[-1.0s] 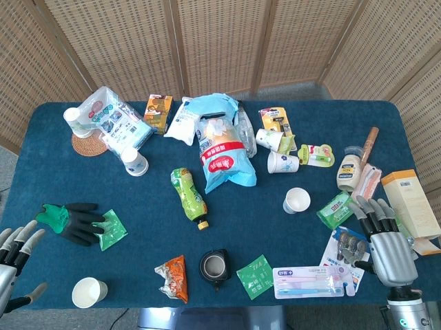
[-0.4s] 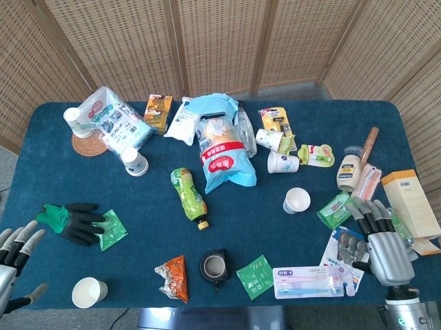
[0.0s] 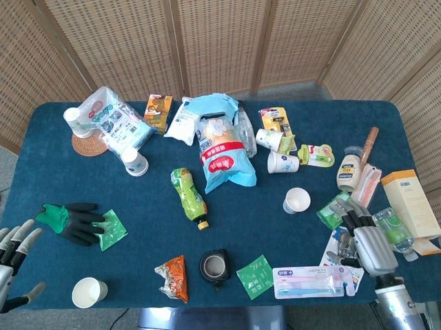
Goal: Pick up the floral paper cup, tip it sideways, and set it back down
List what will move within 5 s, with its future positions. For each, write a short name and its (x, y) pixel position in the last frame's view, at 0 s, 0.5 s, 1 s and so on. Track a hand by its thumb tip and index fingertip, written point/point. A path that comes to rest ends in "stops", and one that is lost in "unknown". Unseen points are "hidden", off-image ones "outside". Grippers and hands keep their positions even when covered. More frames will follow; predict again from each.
floral paper cup: (296, 201) (296, 201) (296, 201) (296, 201) (296, 203) (297, 206) (298, 214) (286, 215) stops
right robot hand: (328, 254)/(331, 206) (316, 237)/(319, 189) (300, 223)/(303, 181) (295, 216)/(297, 182) (292, 215)/(292, 189) (293, 218)/(293, 193) (296, 228)/(292, 200) (284, 233)/(275, 196) (287, 228)/(279, 193) (290, 222)/(286, 193) (289, 221)/(287, 198)

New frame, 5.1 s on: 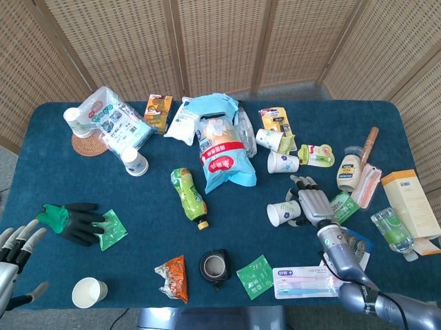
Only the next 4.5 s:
floral paper cup: (284, 212) (286, 211) (292, 204) (298, 198) (302, 195) (302, 194) (292, 202) stops
right robot hand: (288, 221)/(287, 199) (290, 219)/(288, 199) (298, 214)/(292, 192) (302, 209)/(293, 188) (304, 207)/(294, 185) (304, 207)/(292, 185) (298, 213)/(285, 186) (299, 217)/(286, 179) (303, 219)/(289, 178) (303, 218)/(300, 175)

